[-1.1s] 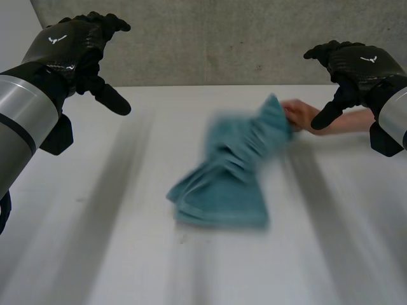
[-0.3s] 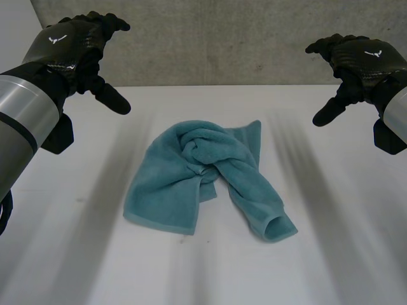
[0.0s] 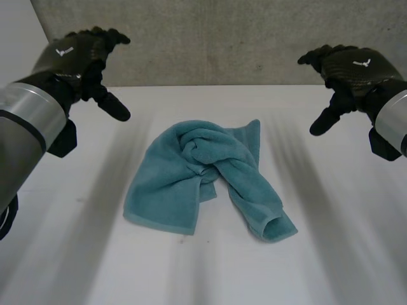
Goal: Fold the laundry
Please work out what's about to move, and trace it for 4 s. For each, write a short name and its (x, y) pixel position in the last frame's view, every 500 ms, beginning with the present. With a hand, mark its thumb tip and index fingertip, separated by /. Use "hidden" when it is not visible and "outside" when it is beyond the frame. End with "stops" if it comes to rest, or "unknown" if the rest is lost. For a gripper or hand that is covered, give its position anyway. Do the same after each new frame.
teal towel: (205, 176) (205, 176) (210, 135) (212, 148) (211, 201) (211, 199) (206, 178) (202, 98) (200, 51)
left robot hand: (127, 117)/(128, 41) (144, 152)/(147, 116) (135, 117)/(139, 94) (130, 139)/(141, 97) (141, 202)/(160, 146) (148, 184)/(166, 152) (136, 141)/(153, 106) (109, 70)/(118, 44) (92, 27)/(97, 6)
right robot hand: (314, 132)/(299, 62) (262, 161)/(252, 121) (248, 121)/(240, 94) (263, 141)/(243, 102) (275, 205)/(243, 151) (274, 210)/(245, 159) (259, 183)/(238, 141) (275, 103)/(262, 63) (285, 54)/(276, 16)

